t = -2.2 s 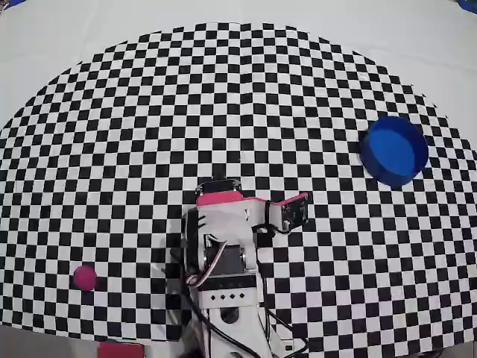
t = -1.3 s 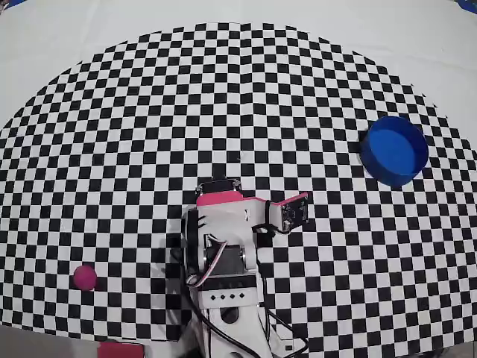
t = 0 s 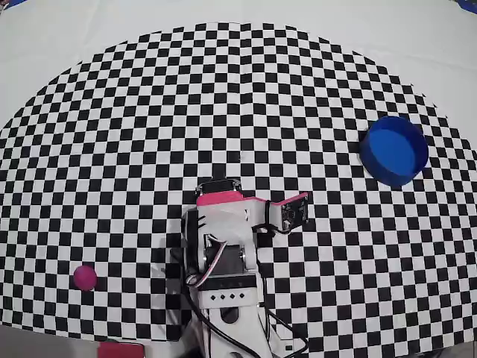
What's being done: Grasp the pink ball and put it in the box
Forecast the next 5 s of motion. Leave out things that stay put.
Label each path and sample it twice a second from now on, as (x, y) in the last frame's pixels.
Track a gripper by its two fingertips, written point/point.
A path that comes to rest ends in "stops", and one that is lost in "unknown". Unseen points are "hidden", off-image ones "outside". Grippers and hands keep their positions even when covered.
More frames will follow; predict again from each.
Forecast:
gripper: (224, 160)/(224, 160) (224, 160)/(224, 160) (224, 160)/(224, 160) (224, 160)/(224, 160) (224, 160)/(224, 160) (224, 160)/(224, 160) (224, 160)/(224, 160) (226, 148)/(226, 148) (225, 101)/(223, 99) (229, 93)/(205, 93) (231, 91)/(192, 95)

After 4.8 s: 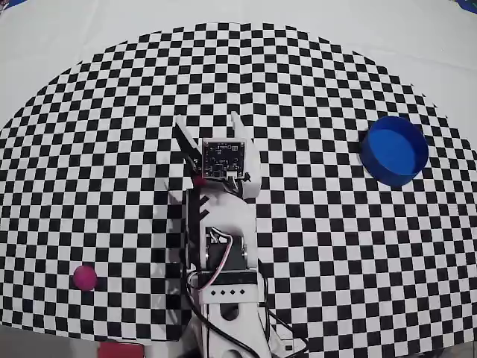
gripper: (230, 91)/(193, 94) (229, 90)/(190, 93) (189, 93)/(151, 103) (149, 103)/(113, 120) (107, 126)/(75, 149) (73, 155)/(48, 184) (51, 182)/(31, 215) (37, 206)/(23, 240) (31, 220)/(20, 256) (32, 226)/(22, 261) (37, 231)/(27, 264)

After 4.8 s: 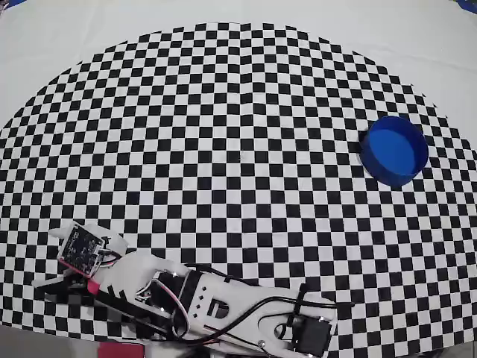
gripper: (36, 229)/(26, 263) (40, 234)/(31, 266) (46, 238)/(37, 270) (53, 243)/(45, 275) (58, 246)/(50, 277) (63, 249)/(55, 280) (67, 252)/(60, 282) (71, 249)/(63, 279) (72, 250)/(63, 279) (78, 254)/(70, 283) (79, 255)/(72, 284)

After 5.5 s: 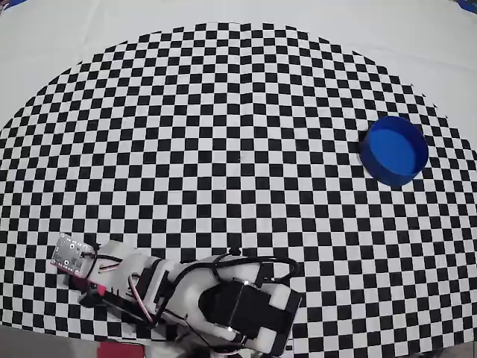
gripper: (76, 253)/(68, 282) (73, 254)/(66, 283) (69, 253)/(62, 282) (73, 256)/(66, 285) (74, 258)/(67, 286) (68, 255)/(61, 284) (70, 256)/(63, 284) (70, 256)/(65, 276) (68, 255)/(65, 268) (59, 243)/(55, 256) (56, 230)/(52, 243)

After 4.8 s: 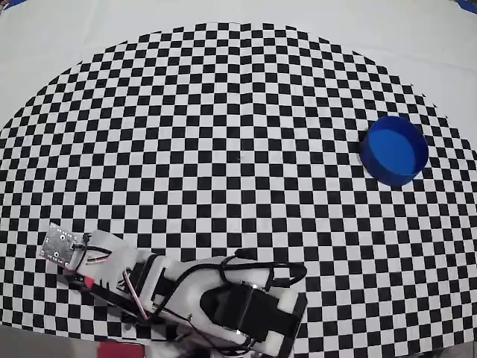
pink ball: hidden hidden (83, 213) (107, 172) (140, 138) (172, 122) (213, 116) (249, 116) (290, 119) (333, 140) (364, 162)
gripper: (58, 240)/(54, 253) (55, 217)/(49, 230) (70, 184)/(62, 197) (102, 140)/(90, 151) (137, 108)/(121, 117) (177, 85)/(160, 91) (221, 81)/(203, 84) (265, 81)/(247, 81) (316, 86)/(298, 82) (363, 109)/(346, 101) (403, 137)/(388, 126)

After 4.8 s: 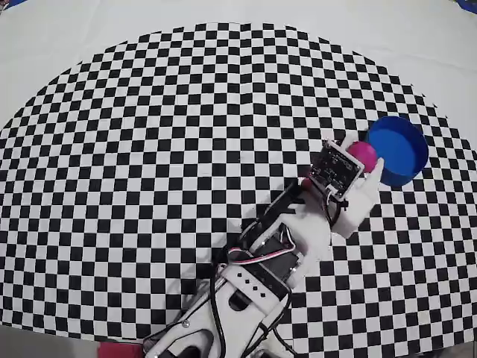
pink ball: (361, 157) (370, 173) (378, 169) (382, 163) (385, 161) (389, 157) hidden hidden hidden hidden hidden
gripper: (395, 130)/(379, 120) (406, 148)/(391, 137) (412, 142)/(398, 131) (417, 136)/(403, 126) (420, 135)/(406, 124) (424, 129)/(411, 119) (428, 126)/(415, 116) (431, 123)/(419, 114) (432, 124)/(420, 115) (434, 122)/(423, 113) (439, 116)/(428, 108)

